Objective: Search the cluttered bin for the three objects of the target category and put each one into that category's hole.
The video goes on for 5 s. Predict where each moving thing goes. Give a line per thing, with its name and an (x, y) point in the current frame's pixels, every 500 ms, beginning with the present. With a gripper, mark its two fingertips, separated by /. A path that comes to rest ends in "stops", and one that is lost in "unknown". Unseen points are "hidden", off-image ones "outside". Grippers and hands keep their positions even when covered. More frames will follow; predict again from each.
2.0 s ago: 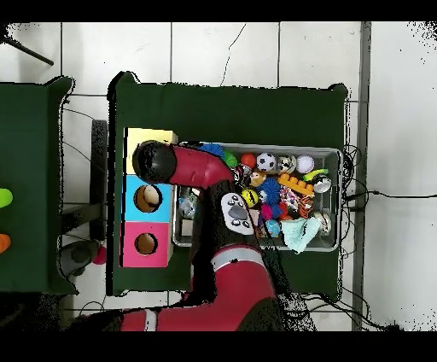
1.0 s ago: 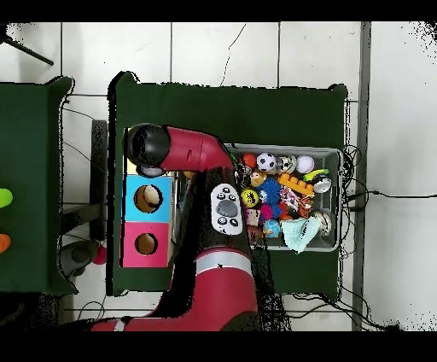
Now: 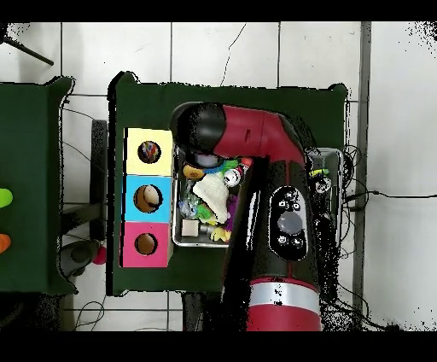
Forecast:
gripper: (219, 148)/(219, 148) (263, 151)/(263, 151) (272, 153)/(286, 152) (268, 152)/(283, 150) (269, 153)/(283, 151) (278, 153)/(293, 151) (291, 157)/(306, 155) (293, 163)/(307, 161) (277, 176)/(291, 176) (271, 181)/(285, 181) (274, 186)/(288, 185)

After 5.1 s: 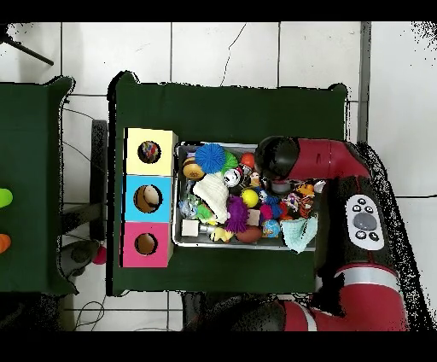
gripper: (274, 186)/(288, 185) (277, 184)/(290, 182) (285, 184)/(298, 181) (287, 184)/(300, 181) (287, 185)/(299, 182) (284, 195)/(297, 191) (285, 204)/(298, 200) (284, 194)/(297, 190) (281, 177)/(293, 174) (280, 179)/(292, 176) (281, 185)/(294, 181)

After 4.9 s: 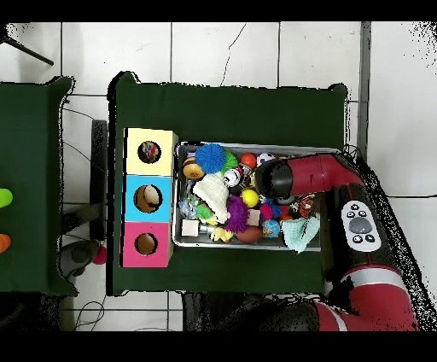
gripper: (281, 184)/(294, 181) (281, 185)/(294, 181) (282, 186)/(294, 182) (284, 189)/(296, 185) (285, 192)/(296, 188) (291, 197)/(294, 196) (294, 194)/(294, 194) (291, 185)/(297, 183) (284, 182)/(297, 178) (283, 182)/(296, 178) (279, 184)/(292, 180)

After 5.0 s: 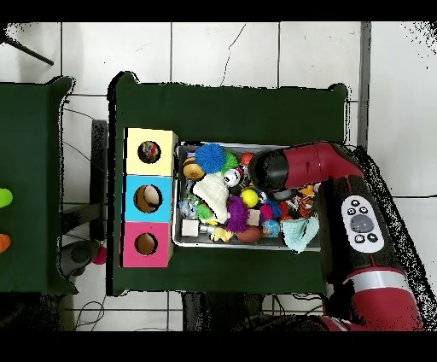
gripper: (279, 185)/(292, 181) (280, 188)/(293, 183) (285, 189)/(297, 184) (292, 184)/(296, 183) (297, 174)/(297, 174) (289, 172)/(302, 168) (286, 174)/(299, 170) (285, 175)/(298, 172) (283, 177)/(296, 173) (281, 181)/(293, 177) (277, 188)/(290, 184)

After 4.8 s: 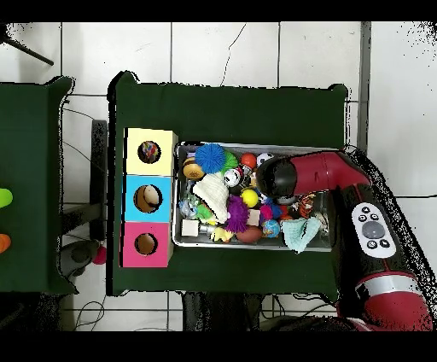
multicolored rope ball: (291, 199) hidden hidden hidden hidden hidden hidden (286, 193) (270, 182) (247, 170) (222, 163)
gripper: (278, 185)/(291, 181) (280, 191)/(292, 188) (291, 196)/(304, 192) (296, 199)/(308, 195) (293, 199)/(305, 196) (288, 199)/(300, 196) (291, 197)/(291, 197) (288, 196)/(288, 196) (268, 185)/(268, 185) (246, 175)/(246, 175) (226, 169)/(226, 169)

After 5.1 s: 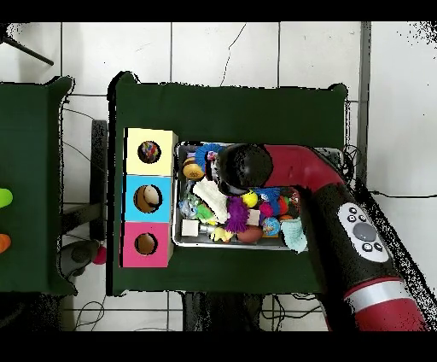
multicolored rope ball: (218, 162) (187, 153) (165, 150) hidden hidden hidden (149, 156) (147, 154) (137, 153) (134, 153) (139, 153)
gripper: (215, 166)/(215, 166) (196, 164)/(196, 164) (186, 158)/(186, 158) (179, 161)/(179, 161) (169, 163)/(169, 163) (158, 166)/(158, 166) (159, 164)/(159, 164) (155, 161)/(155, 161) (139, 162)/(139, 162) (136, 163)/(136, 163) (146, 163)/(146, 163)

